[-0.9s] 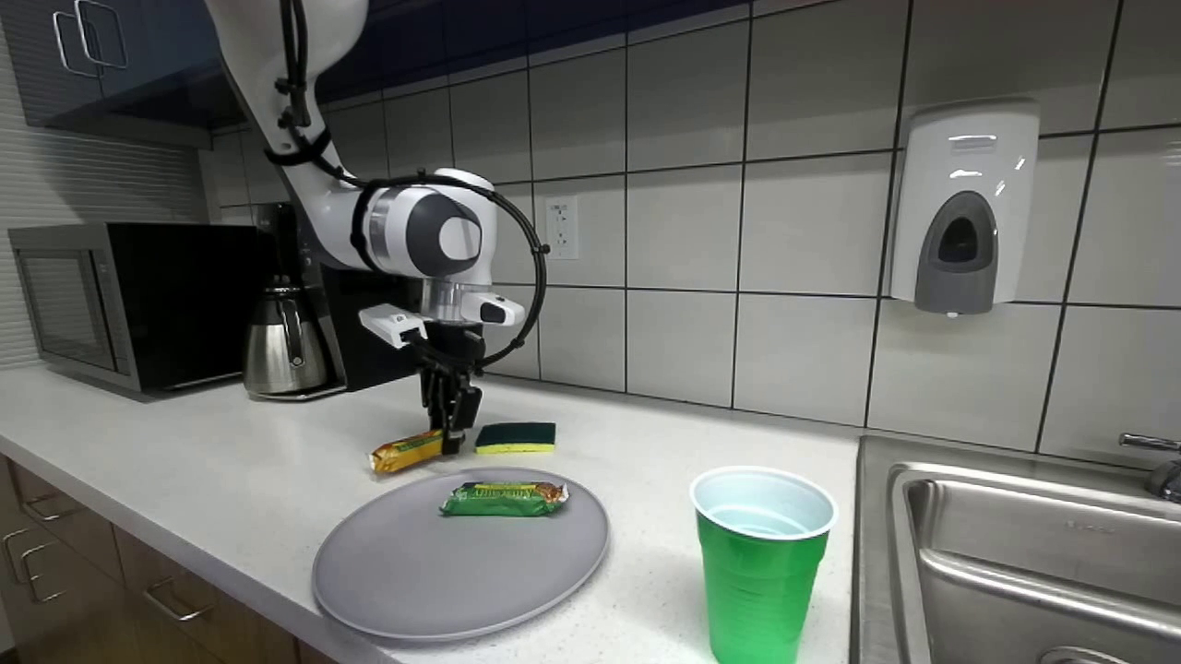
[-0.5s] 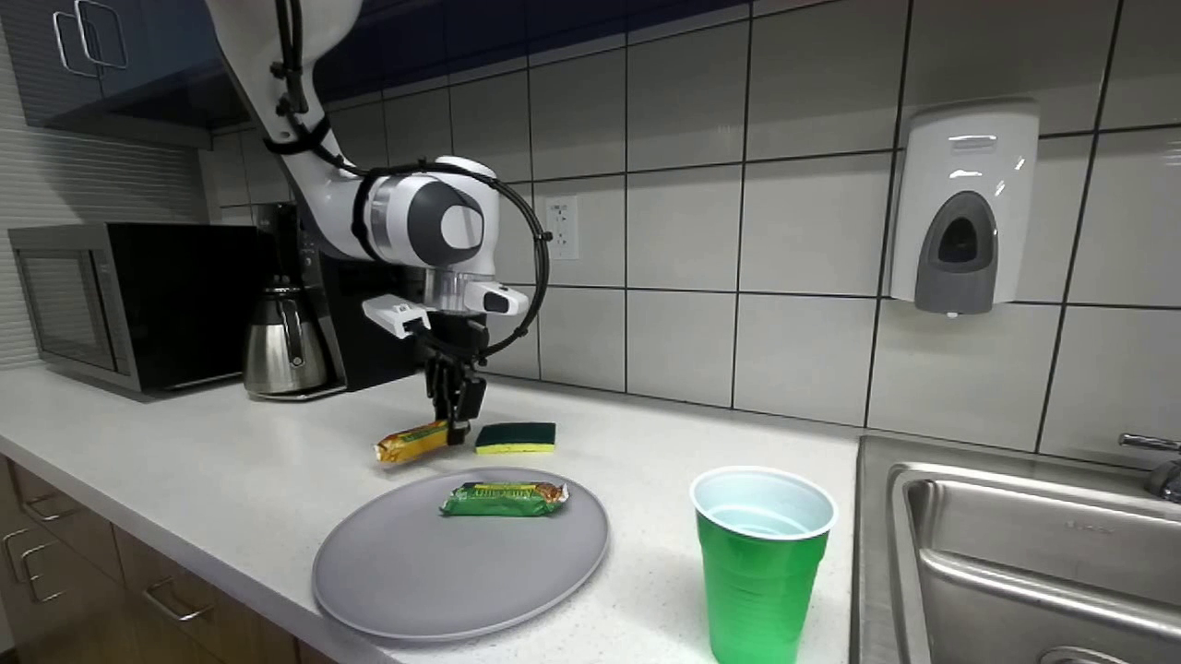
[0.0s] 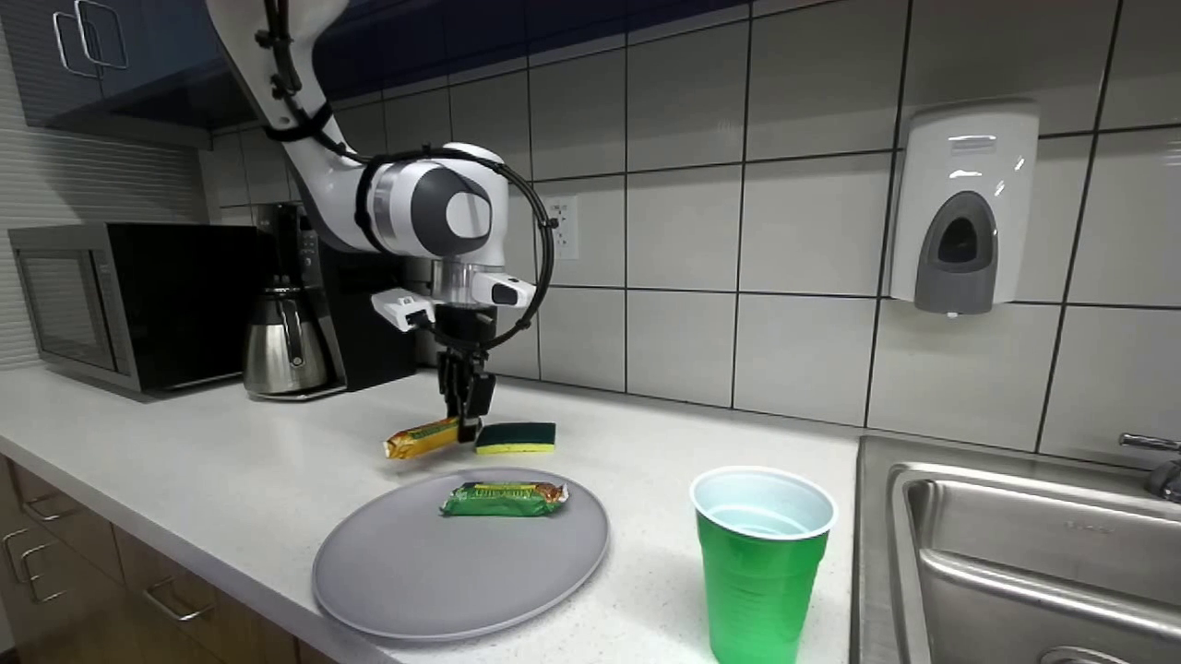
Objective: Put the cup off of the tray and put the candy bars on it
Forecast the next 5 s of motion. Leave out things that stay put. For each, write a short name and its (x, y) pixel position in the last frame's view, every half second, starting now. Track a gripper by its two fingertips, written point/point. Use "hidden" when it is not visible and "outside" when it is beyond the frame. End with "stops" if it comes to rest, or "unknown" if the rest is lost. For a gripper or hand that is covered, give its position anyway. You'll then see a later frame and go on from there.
yellow candy bar: (426, 437) (433, 444) (438, 452) (442, 477) (446, 502) (456, 519) (465, 537) (471, 546) stops
gripper: (467, 440)/(455, 430) (477, 449)/(468, 437) (475, 459)/(472, 445) (482, 485)/(487, 469) (484, 517)/(494, 498) (503, 531)/(515, 509) (500, 542)/(515, 517) (501, 532)/(525, 487) (530, 494)/(532, 455) (532, 449)/(511, 419) (517, 414)/(485, 392)

